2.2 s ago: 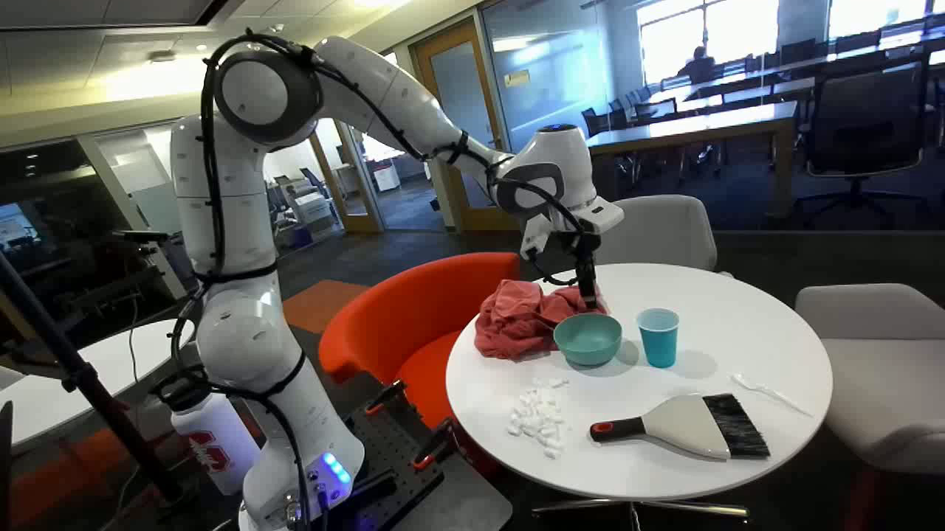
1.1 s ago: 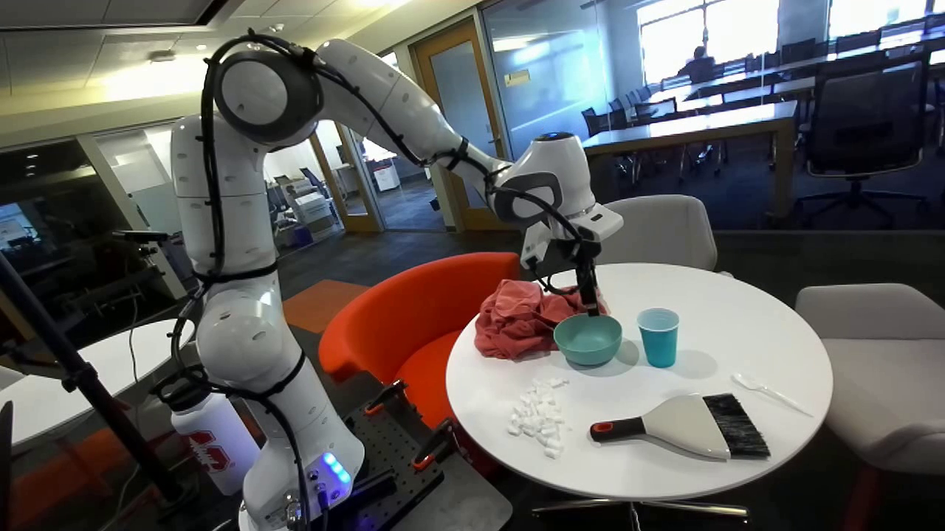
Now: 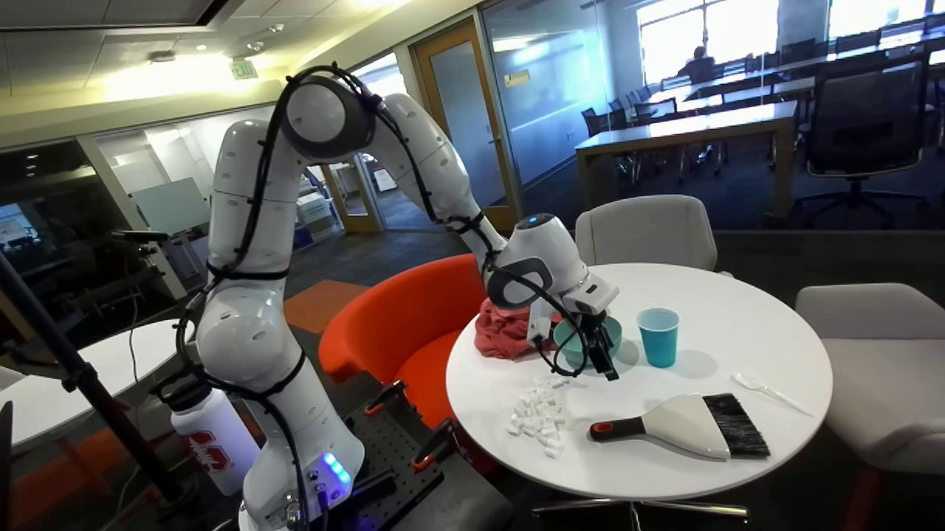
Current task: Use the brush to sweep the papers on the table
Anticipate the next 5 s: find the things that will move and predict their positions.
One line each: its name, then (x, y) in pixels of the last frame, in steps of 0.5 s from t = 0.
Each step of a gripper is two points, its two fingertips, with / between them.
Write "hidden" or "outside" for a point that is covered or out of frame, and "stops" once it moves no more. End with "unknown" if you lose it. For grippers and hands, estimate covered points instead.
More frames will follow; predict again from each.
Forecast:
gripper: (615, 376)/(610, 347) (606, 400)/(602, 369) (611, 395)/(607, 364) (618, 410)/(615, 380) (625, 413)/(623, 383) (628, 415)/(625, 386) (627, 434)/(627, 402) (637, 453)/(638, 419) (644, 447)/(644, 422) (646, 440)/(646, 426) (639, 435)/(638, 421)

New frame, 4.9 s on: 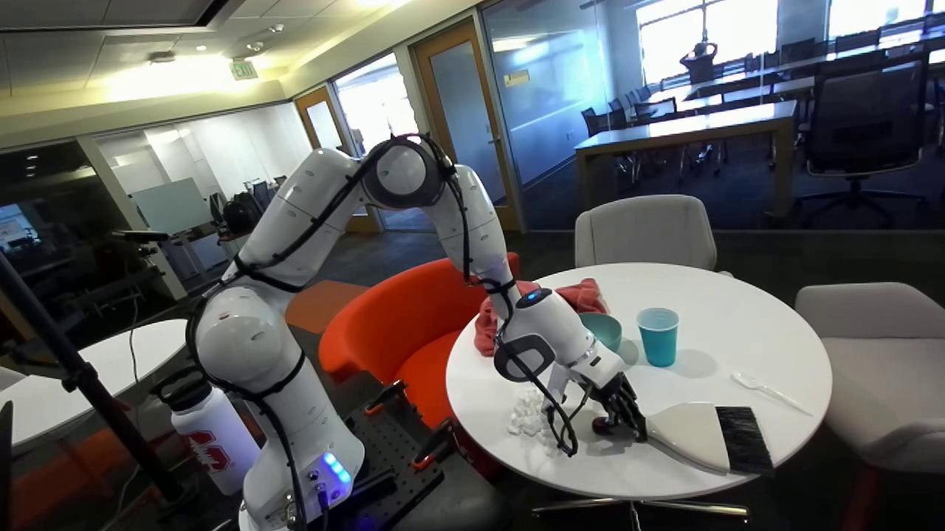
white hand brush with black bristles: (695, 435) (678, 427) (663, 431) (638, 424) (613, 417) (587, 409) (550, 392) (531, 380) (541, 394) (540, 418) (526, 416)
gripper: (644, 439)/(643, 424) (627, 429)/(628, 414) (608, 424)/(610, 409) (571, 392)/(574, 377) (556, 396)/(560, 381) (545, 394)/(549, 381) (512, 377)/(515, 364) (489, 359)/(492, 348) (504, 373)/(509, 362) (499, 396)/(506, 386) (490, 396)/(498, 386)

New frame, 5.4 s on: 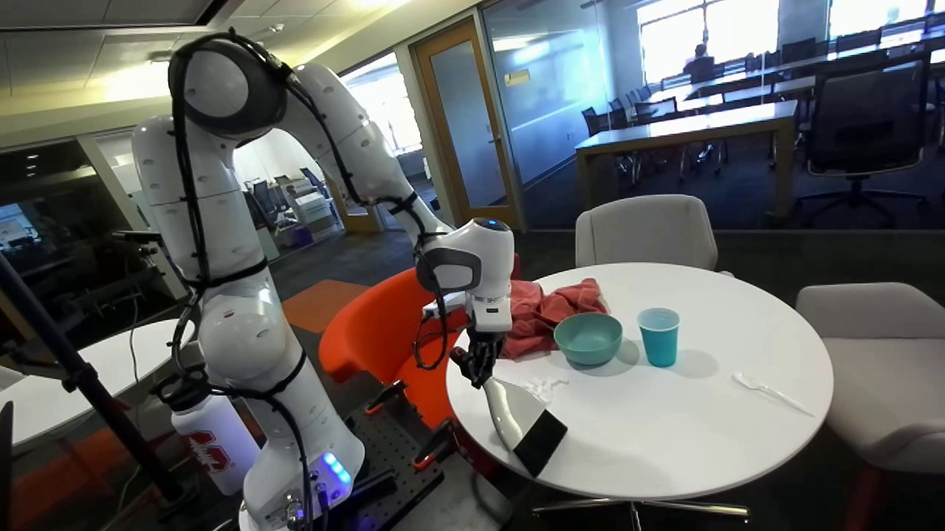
white hand brush with black bristles: (515, 414) (507, 394) (499, 374) (514, 365) (545, 363) (549, 360) (518, 355) (493, 352) (506, 351) (542, 350) (556, 345)
pile of white paper scraps: (518, 410) (513, 407) (507, 404) (505, 401) (504, 398) (504, 395) (502, 395) (498, 395) stops
gripper: (477, 387)/(487, 378) (460, 364)/(468, 357) (452, 352)/(459, 344) (480, 344)/(486, 336) (512, 344)/(517, 335) (521, 349)/(524, 341) (486, 343)/(487, 336) (450, 343)/(450, 338) (474, 338)/(474, 332) (517, 335)/(519, 325) (524, 331)/(526, 321)

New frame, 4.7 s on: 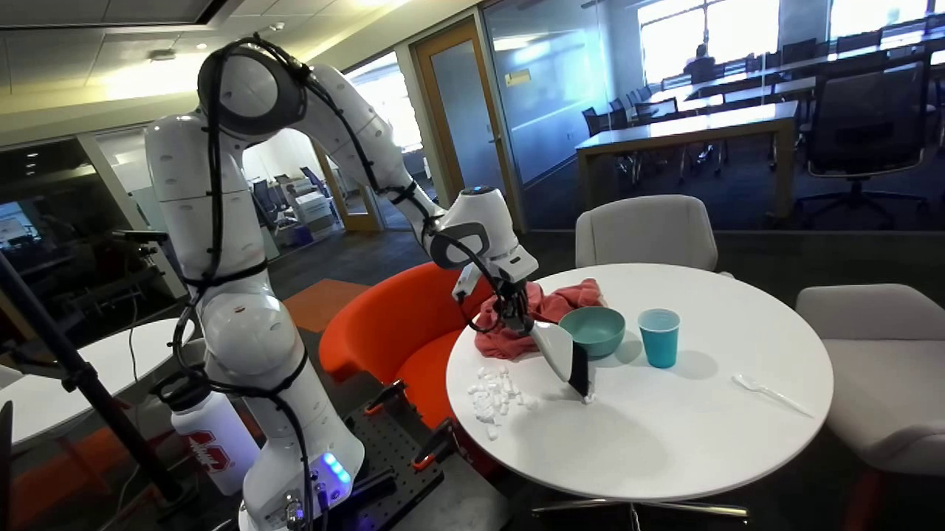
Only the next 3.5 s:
white hand brush with black bristles: (554, 350) (561, 345) (623, 361) (625, 381) (627, 401) (629, 417) stops
gripper: (525, 334)/(527, 324) (527, 330)/(529, 319) (577, 342)/(582, 330) (598, 359)/(604, 347) (580, 391)/(585, 381) (579, 407)/(585, 395) (562, 385)/(566, 362) (508, 374)/(506, 348)

